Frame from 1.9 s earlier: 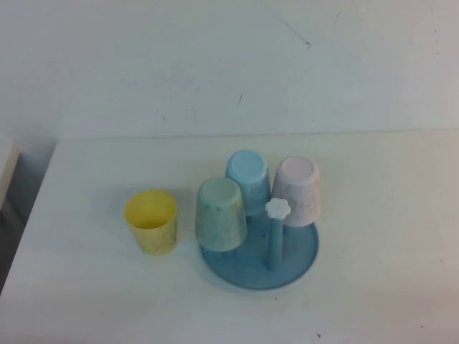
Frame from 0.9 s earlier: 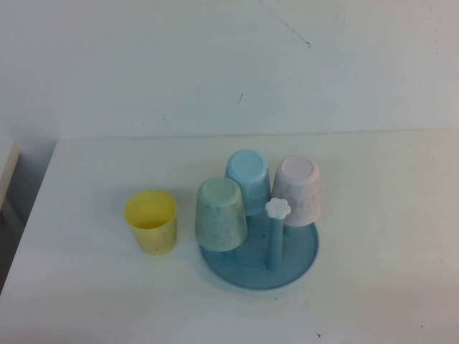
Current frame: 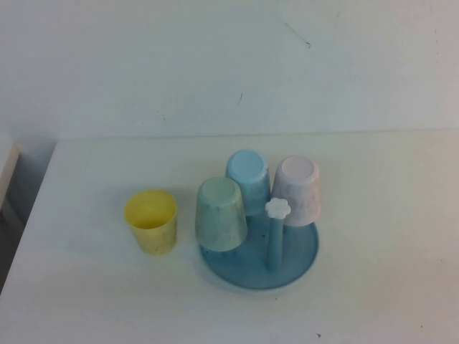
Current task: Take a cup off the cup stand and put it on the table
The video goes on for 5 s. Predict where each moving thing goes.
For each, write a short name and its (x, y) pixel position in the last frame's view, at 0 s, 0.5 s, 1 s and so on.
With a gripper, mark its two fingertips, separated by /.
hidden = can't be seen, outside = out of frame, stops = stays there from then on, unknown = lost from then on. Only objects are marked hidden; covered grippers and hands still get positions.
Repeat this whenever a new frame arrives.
pink plastic cup: (296, 191) (296, 191) (296, 191) (296, 191) (296, 191) (295, 187) (267, 131) (239, 76) (184, 109) (129, 141) (121, 178)
robot's left gripper: outside outside (72, 266)/(72, 266) (105, 248)/(105, 248) (105, 248)/(105, 248) (107, 251)/(107, 251) (119, 238)/(119, 238) (122, 190)/(124, 189) (115, 195)/(140, 182) (119, 188)/(133, 183) (129, 187)/(134, 186)
robot's right gripper: outside outside outside (323, 168)/(324, 167) (290, 178)/(303, 140) (286, 188)/(296, 160) (297, 150)/(313, 124) (233, 54)/(255, 44) (150, 123)/(166, 118) (118, 128)/(132, 128) (111, 129)/(124, 124)

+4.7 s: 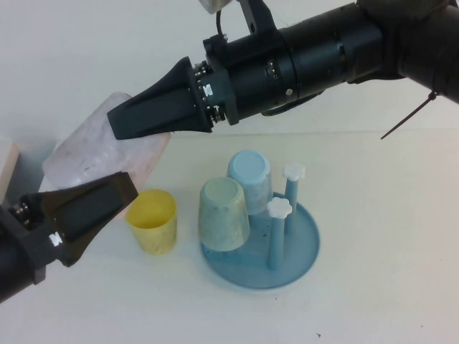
pink plastic cup: (107, 154) (131, 193) (108, 264) (122, 274) (137, 284) (146, 290) stops
robot's left gripper: (126, 185)/(132, 183) (140, 194)/(141, 194) (123, 268)/(123, 268) (124, 284)/(125, 284) (168, 304)/(168, 305) (162, 284)/(186, 294) (141, 195)/(146, 197) (116, 174)/(116, 174) (117, 175)/(117, 175) (18, 181)/(18, 181) outside
robot's right gripper: (111, 128)/(125, 125) (121, 120)/(134, 116) (231, 48)/(232, 48) (434, 64)/(435, 63) outside outside outside outside stops

